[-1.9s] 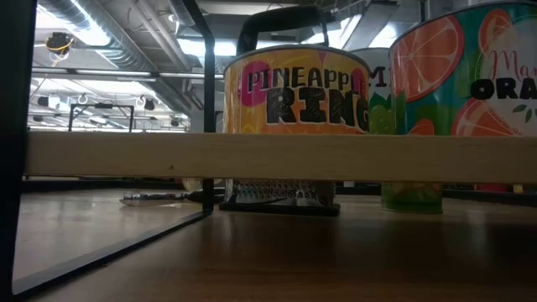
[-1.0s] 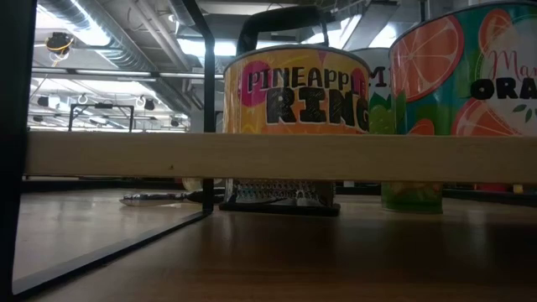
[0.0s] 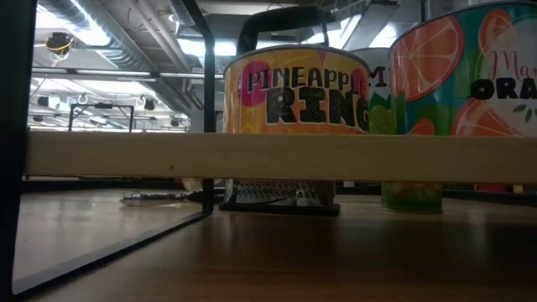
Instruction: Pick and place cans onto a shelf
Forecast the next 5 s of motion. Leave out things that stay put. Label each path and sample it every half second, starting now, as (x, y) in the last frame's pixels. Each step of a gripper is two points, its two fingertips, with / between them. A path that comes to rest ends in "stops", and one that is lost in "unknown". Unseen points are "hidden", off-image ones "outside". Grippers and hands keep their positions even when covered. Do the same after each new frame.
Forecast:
robot's right gripper: outside outside outside outside outside outside (489, 40)/(489, 40) (511, 47)/(508, 48) (524, 43)/(509, 47) outside/(498, 50) outside

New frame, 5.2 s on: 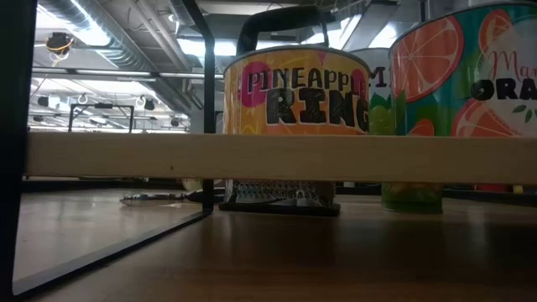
green labelled can: (412, 170) (412, 170) (412, 170) (412, 170) (412, 170) (411, 170) (405, 169) hidden (491, 40) hidden hidden
robot's right gripper: outside outside (465, 45)/(446, 46) (423, 108)/(416, 108) (391, 120)/(389, 122) (396, 136)/(393, 139) (391, 141)/(391, 141) (389, 112)/(389, 112) (438, 41)/(438, 41) (512, 57)/(511, 57) (535, 74)/(535, 74)

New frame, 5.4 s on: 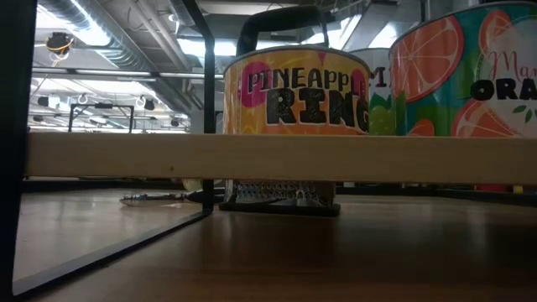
robot's left gripper: outside outside outside outside (169, 47)/(169, 46) (169, 115)/(168, 114) (185, 136)/(185, 134) (184, 155)/(184, 152) (192, 162)/(191, 160) (194, 153)/(193, 150) (207, 147)/(207, 145)
robot's right gripper: outside outside outside/(535, 77) (526, 33)/(515, 43) (521, 35)/(511, 44) (521, 35)/(511, 44) (503, 39)/(494, 47) stops

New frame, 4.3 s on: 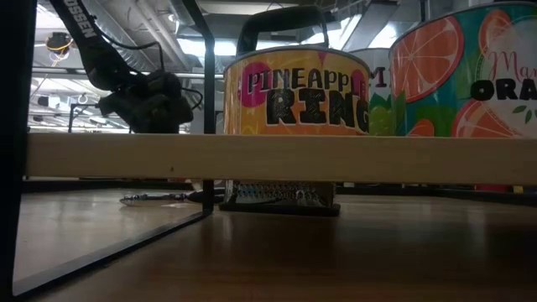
robot's left gripper: (193, 158)/(192, 156) (206, 143)/(206, 140) (206, 151)/(206, 149) (204, 154)/(206, 150) (203, 155)/(204, 149) (200, 158)/(201, 152) (202, 157)/(202, 151) (200, 161)/(200, 154) (201, 163)/(199, 159) stops

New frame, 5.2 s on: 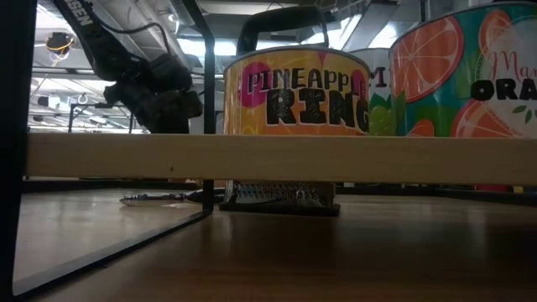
pale yellow-green can: (211, 164) (179, 147) (125, 106) (42, 114) (17, 130) (7, 147) (3, 158) stops
robot's left gripper: (200, 157)/(200, 157) (164, 124)/(164, 124) (113, 78)/(113, 78) (35, 74)/(35, 74) outside outside outside (6, 52)/outside outside outside outside
robot's right gripper: (500, 39)/(491, 46) (500, 39)/(491, 47) (492, 40)/(483, 46) (492, 39)/(482, 46) (489, 33)/(480, 40) (489, 33)/(480, 40) (489, 33)/(480, 40) (489, 31)/(480, 38) (485, 29)/(476, 37) (482, 24)/(474, 32) (482, 23)/(473, 31)

